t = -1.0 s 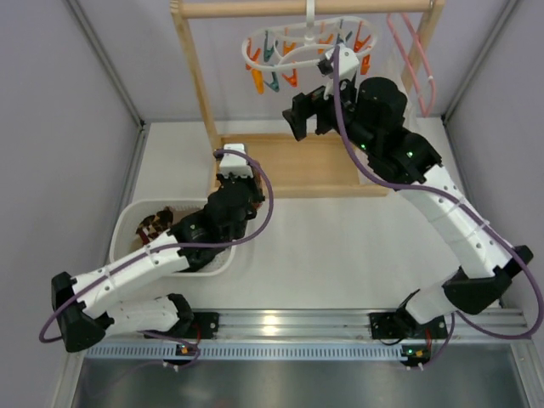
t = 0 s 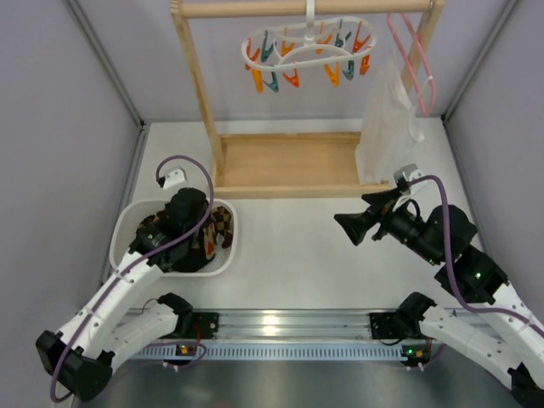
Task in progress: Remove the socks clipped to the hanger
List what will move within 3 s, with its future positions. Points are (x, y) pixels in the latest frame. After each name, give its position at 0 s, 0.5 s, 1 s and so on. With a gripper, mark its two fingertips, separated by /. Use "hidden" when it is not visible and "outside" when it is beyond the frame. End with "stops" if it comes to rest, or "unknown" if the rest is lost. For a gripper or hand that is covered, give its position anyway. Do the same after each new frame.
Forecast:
robot's left gripper: (202, 210)/(202, 210) (197, 237)/(198, 236) (179, 224)/(203, 207) (167, 205)/(199, 200) (157, 216)/(190, 215) (166, 213)/(199, 213) (161, 212)/(194, 209)
robot's right gripper: (335, 213)/(361, 195) (334, 223)/(359, 206) (340, 221)/(367, 205) (374, 211)/(410, 210) (421, 210)/(461, 210) (411, 213)/(452, 210) (411, 213)/(452, 211)

